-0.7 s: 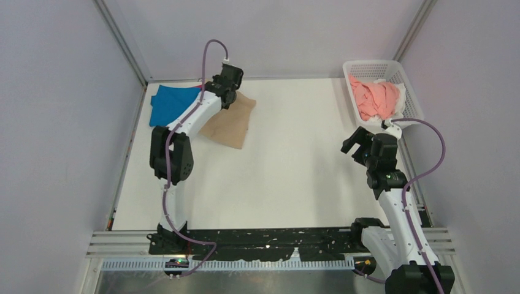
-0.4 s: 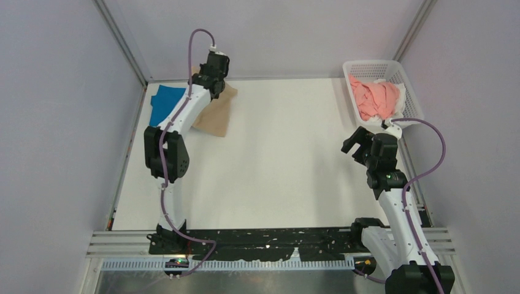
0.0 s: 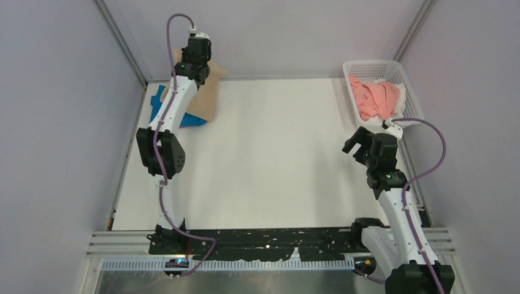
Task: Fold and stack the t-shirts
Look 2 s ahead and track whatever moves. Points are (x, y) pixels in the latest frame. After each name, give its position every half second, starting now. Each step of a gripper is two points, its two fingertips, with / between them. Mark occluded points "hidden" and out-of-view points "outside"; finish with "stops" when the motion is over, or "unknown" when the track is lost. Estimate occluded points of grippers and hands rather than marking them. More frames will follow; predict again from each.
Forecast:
folded tan t-shirt: (195, 88) (190, 94) (184, 98) stops
robot's left gripper: (182, 71)/(184, 71) (168, 81)/(170, 81) (153, 89)/(171, 89) (153, 93)/(175, 87) (196, 132)/(220, 126)

